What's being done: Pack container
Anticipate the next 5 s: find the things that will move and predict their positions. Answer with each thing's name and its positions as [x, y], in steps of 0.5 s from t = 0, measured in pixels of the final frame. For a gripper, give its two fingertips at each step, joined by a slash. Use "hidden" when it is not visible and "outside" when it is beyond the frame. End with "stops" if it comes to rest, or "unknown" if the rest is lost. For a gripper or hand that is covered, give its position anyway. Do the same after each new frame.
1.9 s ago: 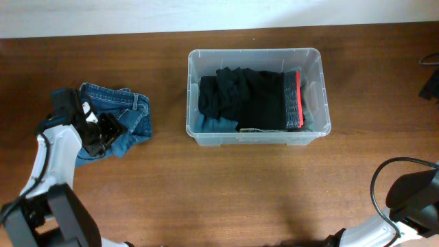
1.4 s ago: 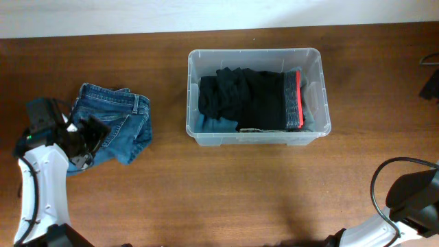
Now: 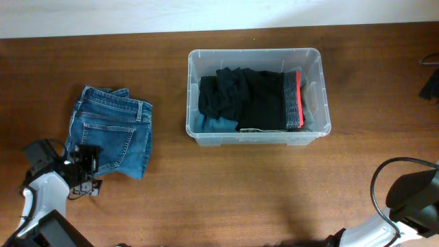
folded blue jeans: [110, 132] [110, 132] [111, 130] [125, 106] [148, 70] [170, 33] [212, 42] [259, 61] [295, 79] [281, 87] [267, 94]
robot's left gripper: [100, 179]/[101, 150] [100, 176]/[101, 146] [101, 163]/[102, 151] [101, 135]/[101, 133] [81, 77]/[82, 76] [138, 11]/[139, 12] [242, 29]/[244, 31] [285, 60]/[286, 62] [285, 68]/[286, 69] [264, 76]/[266, 76] [237, 87]/[246, 88]

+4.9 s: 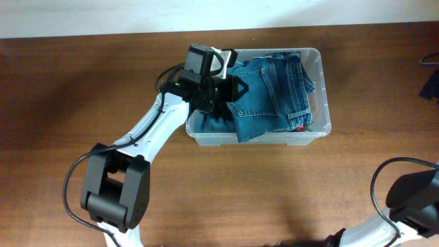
folded blue jeans: [268, 94] [264, 94] [260, 95] [258, 95] [258, 95] [258, 95] [258, 95] [254, 95] [250, 96] stops
robot's left gripper: [242, 86]/[248, 87] [224, 86]/[238, 90] [209, 84]/[232, 93] [193, 69]/[226, 79] [217, 95]/[233, 99] [235, 111]/[235, 111] [231, 117]/[231, 117] [219, 124]/[219, 124] [227, 74]/[227, 74] [265, 51]/[265, 51] [271, 82]/[271, 82]

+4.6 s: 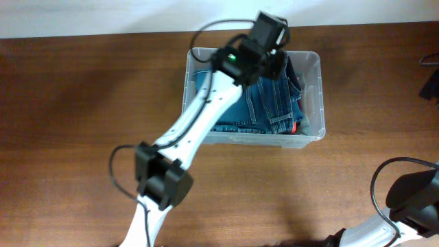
robot's left gripper: [272, 57]/[272, 57] [271, 81]/[271, 81] [279, 80]/[279, 80] [278, 112]/[280, 113] [260, 99]/[260, 99] [223, 82]/[224, 82] [222, 88]/[222, 88] [195, 52]/[195, 52] [120, 100]/[120, 100] [86, 162]/[89, 161] [112, 168]/[147, 150]

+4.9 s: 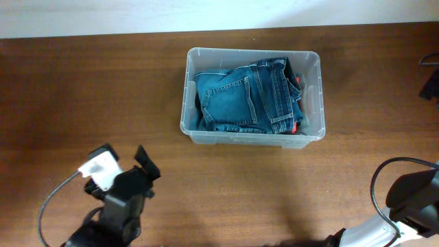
robot's left gripper: [107, 167]/[142, 148] [132, 170]/[165, 156] [136, 165]/[169, 151] [122, 154]/[147, 143] [124, 147]/[159, 150] [124, 154]/[159, 156] [119, 156]/[156, 159] stops
robot's right gripper: [432, 98]/outside [432, 98]/outside [432, 98]/outside [432, 98]/outside [432, 98]/outside [432, 98]/outside [432, 98]/outside [432, 98]/outside [432, 98]/outside [415, 90]/outside [318, 70]/[365, 66]

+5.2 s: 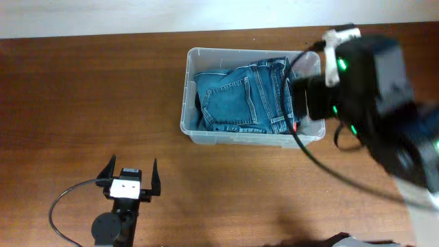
robot's right gripper: [296, 84]/[345, 72] [361, 124]/[424, 113] [380, 196]/[434, 202] [348, 155]/[386, 163] [329, 140]/[362, 141] [320, 139]/[351, 141] [309, 145]/[343, 145] [301, 152]/[336, 146] stops

